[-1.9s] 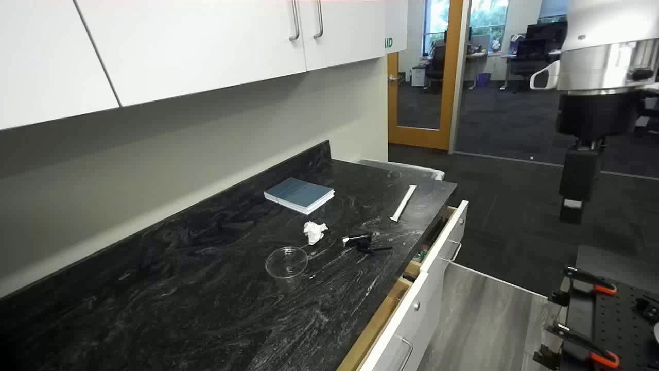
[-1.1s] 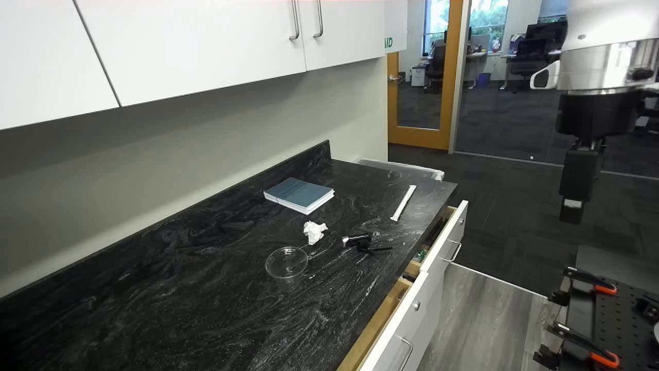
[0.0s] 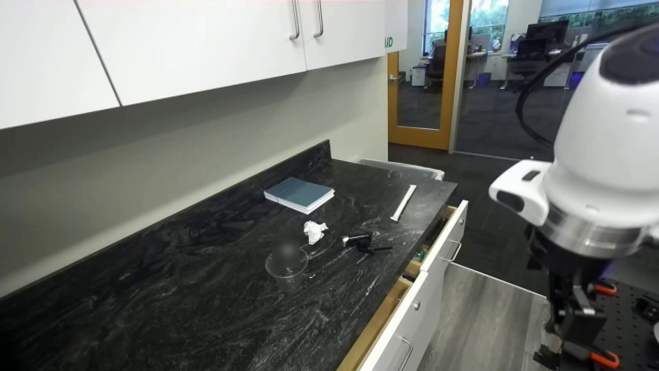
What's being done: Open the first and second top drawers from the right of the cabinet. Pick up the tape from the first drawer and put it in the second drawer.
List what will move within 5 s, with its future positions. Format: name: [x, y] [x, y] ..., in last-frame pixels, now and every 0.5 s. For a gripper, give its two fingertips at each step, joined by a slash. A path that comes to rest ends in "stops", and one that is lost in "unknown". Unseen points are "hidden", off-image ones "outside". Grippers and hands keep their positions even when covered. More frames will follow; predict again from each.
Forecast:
gripper: [532, 270]/[554, 328] [513, 293]/[535, 351] [510, 332]/outside outside outside outside outside [415, 369]/outside [397, 367]/outside [394, 365]/outside outside

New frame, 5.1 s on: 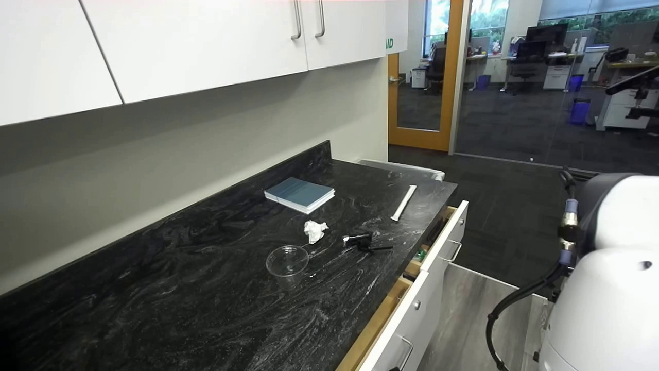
empty white-fronted wooden drawer: [383, 328] [389, 330] [405, 334] [417, 337] [428, 339] stops
gripper: outside outside outside outside outside outside outside outside [530, 367]/outside [493, 285]/[482, 332] [488, 235]/[471, 274]

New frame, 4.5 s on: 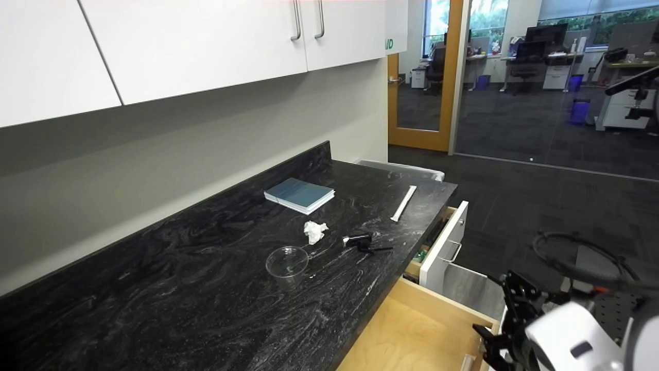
gripper: [492, 281]/[480, 327] [489, 232]/[472, 271] [490, 219]/[467, 253] [483, 183]/[454, 201] [499, 185]/[467, 192] [503, 185]/[469, 186] [505, 193]/[475, 183] [495, 205]/[466, 192] [492, 213]/[463, 200] [479, 219]/[452, 205] [470, 223]/[444, 209]

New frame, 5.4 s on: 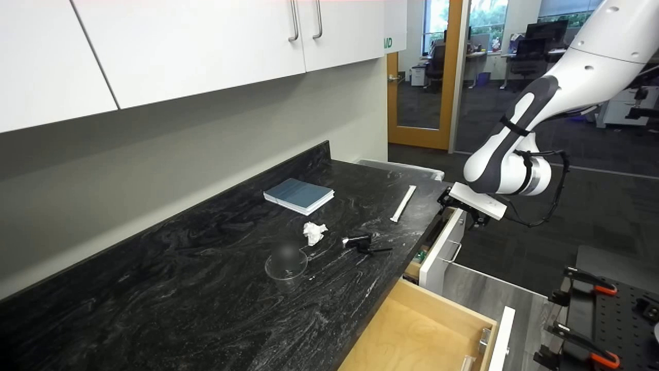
white-fronted wooden drawer with supplies: [424, 245] [424, 245] [424, 245] [424, 245] [424, 245] [424, 245] [424, 245] [424, 245] [429, 247] [452, 255] [460, 258]
green and clear tape roll: [414, 255] [414, 255] [414, 255] [414, 255] [414, 255] [414, 255] [414, 255] [414, 255] [421, 258] [455, 270] [465, 274]
gripper: [470, 227]/[444, 214] [470, 231]/[444, 217] [469, 236]/[443, 223] [469, 236]/[443, 222] [467, 232]/[442, 216] [463, 226]/[446, 215] [467, 235]/[448, 224] [457, 230]/[447, 224] [464, 234]/[454, 228] [499, 250]/[488, 245] [514, 254]/[502, 249]

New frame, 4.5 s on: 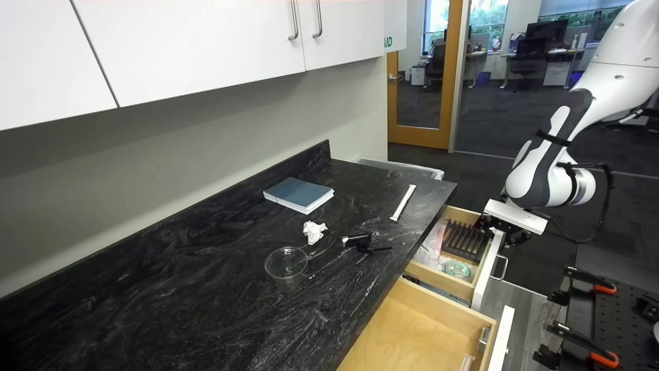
white-fronted wooden drawer with supplies: [453, 256] [460, 258] [467, 260] stops
green and clear tape roll: [457, 271] [466, 275] [475, 278] [481, 280] stops
gripper: [501, 250]/[489, 245] [515, 254]/[503, 249] [536, 254]/[518, 249] [532, 224]/[498, 218] [554, 201]/[515, 205] [559, 148]/[524, 163] [558, 149]/[523, 165] [558, 149]/[523, 165] [538, 168]/[507, 179] [535, 192]/[502, 201] [520, 203]/[488, 209]

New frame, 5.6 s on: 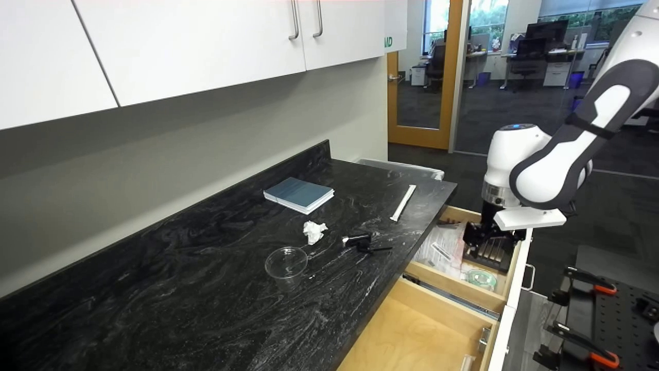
gripper: [506, 252]/[475, 255] [507, 270]/[478, 275] [507, 267]/[477, 272] [500, 272]/[471, 277] [492, 277]/[467, 281] [493, 275]/[465, 279] [486, 276]/[467, 280] [473, 269]/[471, 269] [496, 250]/[485, 253] [501, 235]/[479, 247] [501, 250]/[478, 263]

